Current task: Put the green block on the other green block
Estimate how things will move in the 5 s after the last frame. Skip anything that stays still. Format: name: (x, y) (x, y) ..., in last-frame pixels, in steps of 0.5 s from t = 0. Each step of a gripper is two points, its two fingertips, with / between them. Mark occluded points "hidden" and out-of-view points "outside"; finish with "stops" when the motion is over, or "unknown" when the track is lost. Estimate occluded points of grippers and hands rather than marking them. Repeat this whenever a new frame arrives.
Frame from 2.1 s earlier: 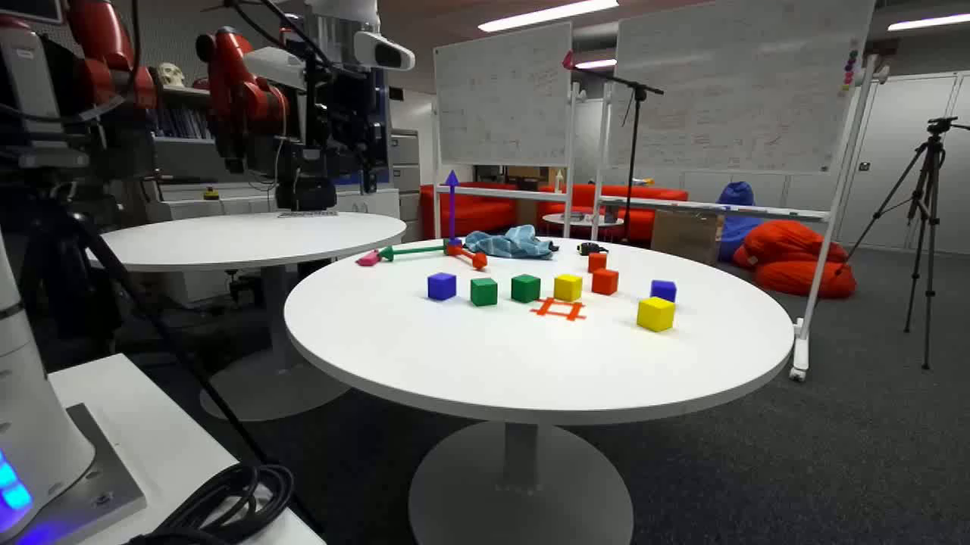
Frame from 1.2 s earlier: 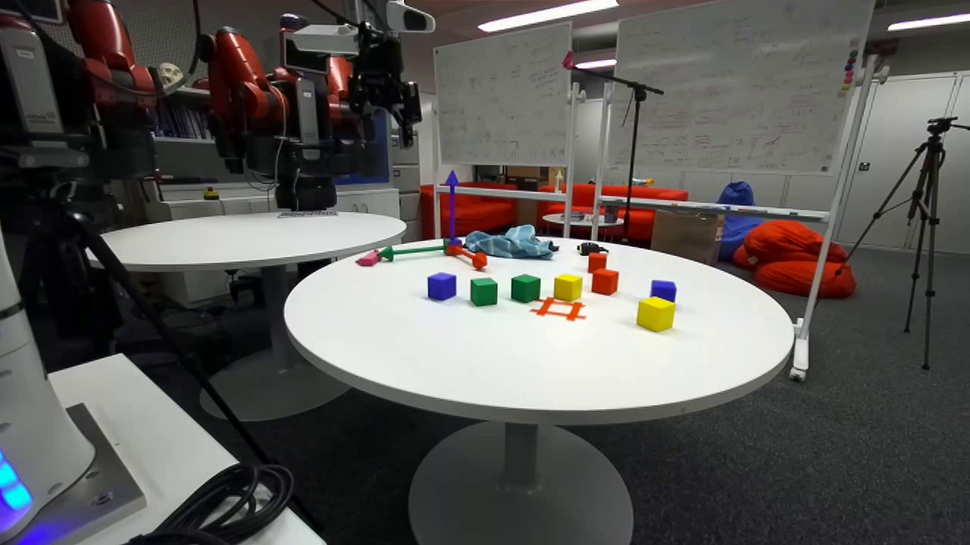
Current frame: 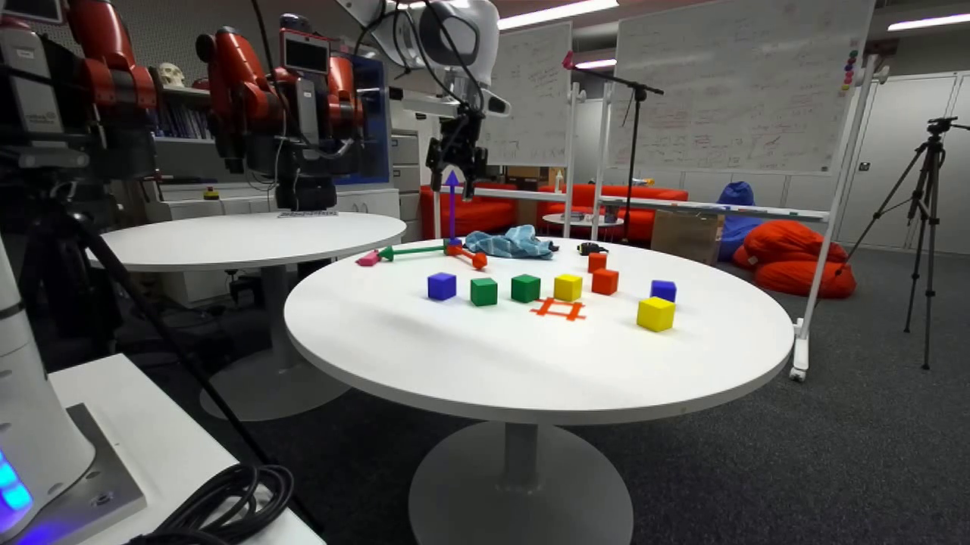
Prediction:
gripper: (467, 201)/(437, 191) (486, 212)/(458, 201) (497, 239)/(470, 227) (495, 270)/(469, 256) (497, 278)/(471, 264) (493, 279)/(467, 265) (493, 283)/(467, 270) (493, 289)/(468, 275) (497, 295)/(471, 281) (494, 297)/(478, 288) (497, 291)/(481, 283)

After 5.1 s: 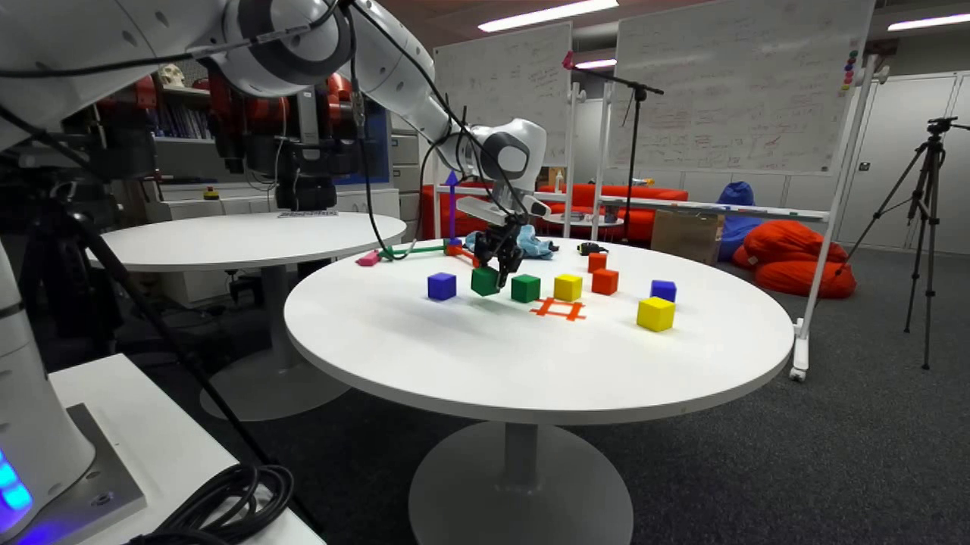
green block: (485, 282) (488, 254) (496, 225) (505, 213) (511, 220) (515, 232) (516, 245) (518, 250) (523, 256) (532, 264) (535, 266)
gripper: (498, 288)/(482, 280) (501, 263)/(484, 256) (513, 224)/(495, 219) (522, 213)/(503, 210) (526, 224)/(508, 220) (530, 235)/(511, 232) (529, 251)/(511, 247) (532, 252)/(514, 248) (535, 259)/(517, 255) (547, 268)/(529, 264) (549, 269)/(531, 265)

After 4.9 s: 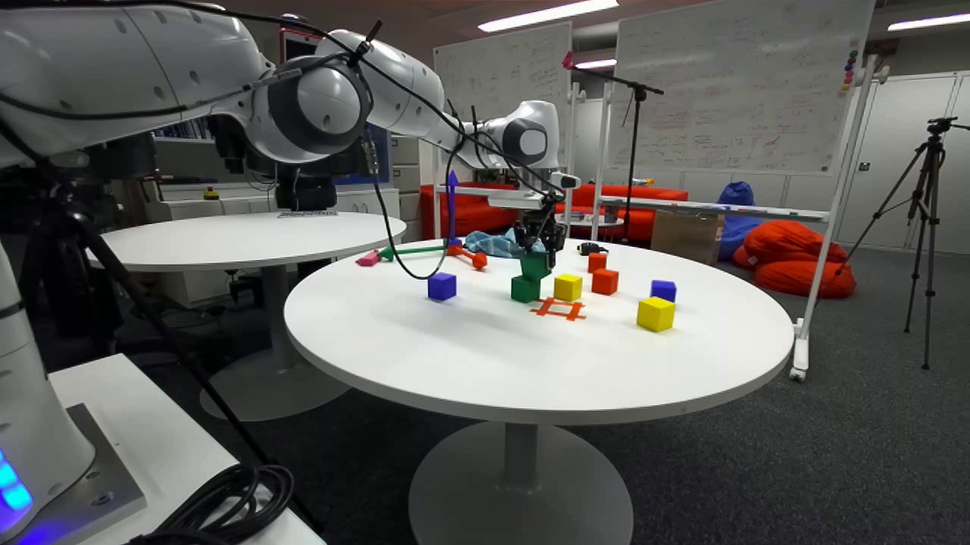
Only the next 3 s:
gripper: (549, 269)/(531, 265) (544, 271)/(526, 267) (536, 277)/(515, 272) (537, 279)/(507, 272) (541, 263)/(511, 257) (549, 224)/(519, 221) (549, 194)/(518, 192)

